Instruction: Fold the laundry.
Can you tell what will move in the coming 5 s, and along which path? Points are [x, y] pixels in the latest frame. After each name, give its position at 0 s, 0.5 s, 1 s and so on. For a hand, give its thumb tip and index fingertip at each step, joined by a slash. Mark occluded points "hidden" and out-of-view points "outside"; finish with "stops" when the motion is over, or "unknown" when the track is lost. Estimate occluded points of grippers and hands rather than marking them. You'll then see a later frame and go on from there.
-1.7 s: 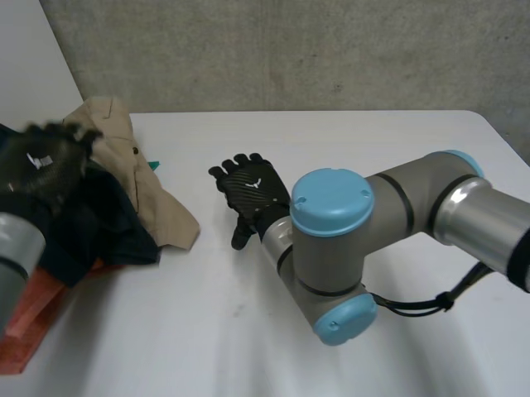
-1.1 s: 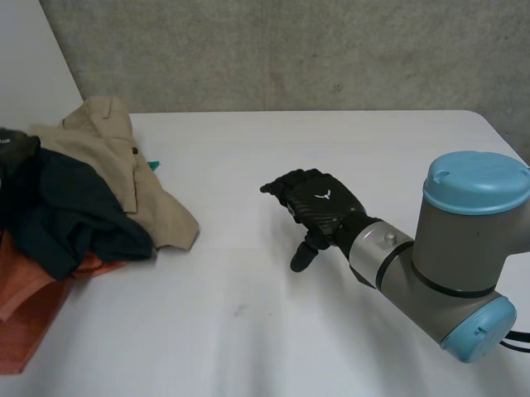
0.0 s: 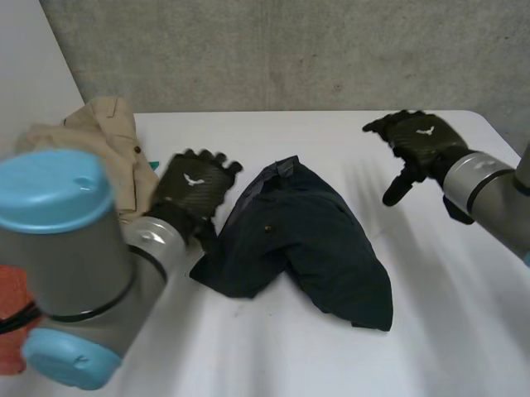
dark navy shorts: [296, 245] [304, 243] [305, 245] [303, 250] [300, 251] [294, 205] [290, 120] [285, 222] [291, 228] [291, 229] [284, 190]
left robot hand: [215, 255]/[240, 167] [216, 255]/[231, 207] [222, 255]/[238, 210] [230, 255]/[255, 188] [230, 274]/[254, 209] [207, 246]/[218, 211] [184, 119]/[191, 85] [197, 274]/[216, 229] [173, 262]/[199, 190] [183, 202]/[200, 159] [176, 151]/[187, 136]
right robot hand: [388, 202]/[364, 129] [375, 224]/[345, 152] [384, 234]/[348, 164] [410, 235]/[366, 170] [417, 251]/[376, 198] [410, 229]/[385, 194] [422, 132]/[400, 99] [404, 255]/[376, 212] [401, 225]/[361, 156] [355, 211]/[323, 164] [365, 157]/[350, 132]

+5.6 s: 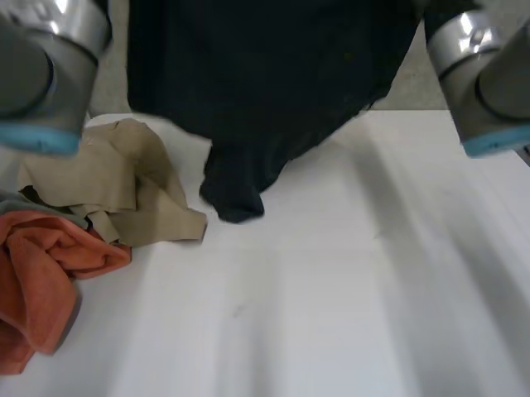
dark navy shorts: [261, 70] [300, 230] [302, 277] [297, 272] [293, 268] [290, 232] [290, 150] [299, 139] [313, 174] [299, 222] [282, 47]
left robot hand: [134, 0]/[145, 0] [195, 314]/[215, 289] [192, 308]/[217, 273] [190, 318]/[213, 283] [188, 329]/[209, 293] [182, 278]/[201, 245] [170, 136]/[186, 108] [180, 126]/[194, 103] [205, 205]/[215, 186] [171, 175]/[185, 158] outside
right robot hand: [422, 4]/[406, 0] [435, 256]/[414, 230] [429, 302]/[379, 243] [421, 297]/[378, 247] [412, 292]/[377, 250] [414, 237]/[386, 201] [431, 104]/[409, 74] [421, 106]/[404, 79] [395, 197]/[379, 172] [414, 169]/[395, 151] outside

